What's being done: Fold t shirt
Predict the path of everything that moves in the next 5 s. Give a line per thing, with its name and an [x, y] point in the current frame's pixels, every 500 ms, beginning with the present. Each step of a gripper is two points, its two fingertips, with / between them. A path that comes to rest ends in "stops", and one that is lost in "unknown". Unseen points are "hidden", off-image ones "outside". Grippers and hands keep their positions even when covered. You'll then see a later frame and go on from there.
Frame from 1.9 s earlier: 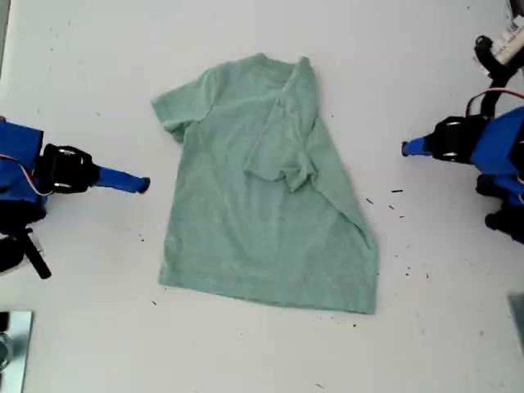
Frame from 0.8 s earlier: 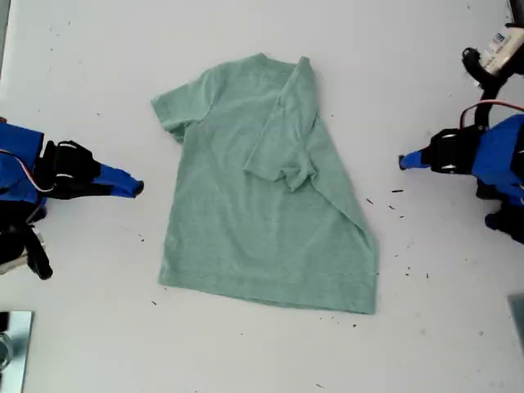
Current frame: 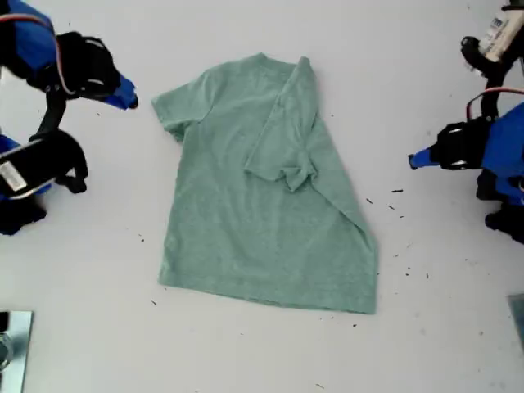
green t-shirt: [261, 195] [260, 193] [258, 192] [256, 191] [259, 194] [262, 196] [264, 198] [264, 198] [264, 198] [264, 201] [274, 205]
robot's left gripper: [141, 100]/[141, 100] [148, 93]/[180, 95] [154, 107]/[184, 108] [174, 114]/[175, 114] [215, 92]/[215, 92] [258, 135]/[278, 142] [177, 109]/[183, 109] [124, 180]/[124, 180] [123, 183]/[123, 182] [122, 188]/[123, 188] [122, 189]/[122, 189]
robot's right gripper: [419, 160]/[416, 160] [418, 158]/[415, 158] [418, 158]/[415, 158] [417, 156]/[415, 156] [418, 157]/[416, 157] [418, 161]/[415, 160] [417, 170]/[414, 170] [419, 196]/[411, 199] [397, 241]/[359, 255] [383, 261]/[353, 265] [386, 261]/[382, 262]

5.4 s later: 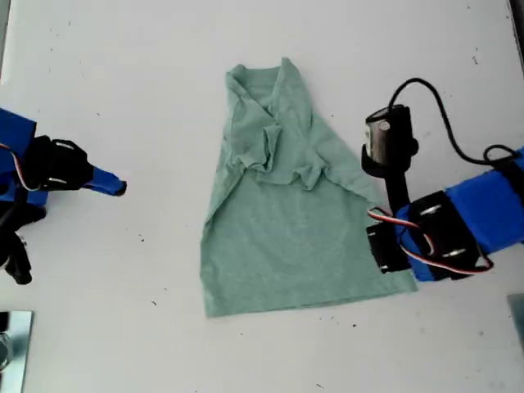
green t-shirt: [291, 207] [286, 205] [282, 203] [282, 203] [282, 203] [282, 203] [282, 203] [280, 200] [277, 197] [274, 193] [273, 190]
robot's left gripper: [121, 189]/[122, 189] [121, 190]/[122, 190] [122, 190]/[122, 190] [123, 189]/[123, 189] [142, 237]/[142, 237] [165, 282]/[193, 289] [200, 288]/[221, 292] [190, 312]/[191, 312] [177, 263]/[178, 263] [262, 292]/[263, 293] [252, 278]/[272, 294]
robot's right gripper: [385, 247]/[381, 248] [320, 252]/[300, 255] [344, 236]/[322, 245] [432, 180]/[430, 180] [430, 173]/[427, 174] [428, 171]/[425, 172] [427, 173]/[424, 174] [426, 178]/[424, 179] stops

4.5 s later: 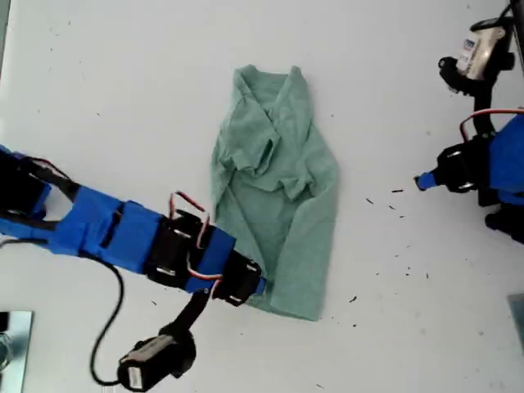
green t-shirt: [273, 193] [273, 190] [273, 189] [273, 189] [273, 189] [272, 190] [271, 194] [269, 193] [260, 173] [260, 147] [262, 126]
robot's left gripper: [261, 291]/[262, 292] [250, 276]/[270, 292] [163, 233]/[168, 234] [133, 218]/[134, 218] [207, 259]/[237, 277] [213, 271]/[244, 289] [226, 277]/[239, 284] [233, 311]/[233, 312] [244, 269]/[244, 269] [246, 144]/[251, 145] [161, 21]/[184, 7]
robot's right gripper: [424, 179]/[422, 180] [425, 181]/[423, 181] [425, 181]/[423, 181] [420, 185]/[418, 185] [357, 237]/[314, 246] [331, 267]/[292, 274] [308, 281]/[304, 282] [300, 291]/[298, 292] [282, 217]/[280, 218] [282, 123]/[261, 129] [386, 37]/[374, 34]

